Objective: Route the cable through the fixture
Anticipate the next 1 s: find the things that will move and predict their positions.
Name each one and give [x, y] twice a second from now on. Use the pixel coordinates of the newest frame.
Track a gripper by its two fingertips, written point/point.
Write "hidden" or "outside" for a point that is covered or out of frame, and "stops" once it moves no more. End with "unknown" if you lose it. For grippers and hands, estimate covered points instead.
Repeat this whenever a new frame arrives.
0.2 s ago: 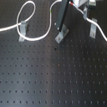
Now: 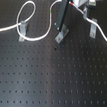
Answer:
robot gripper: [85, 19]/[86, 18] [85, 17]/[87, 16] [86, 16]/[88, 15]

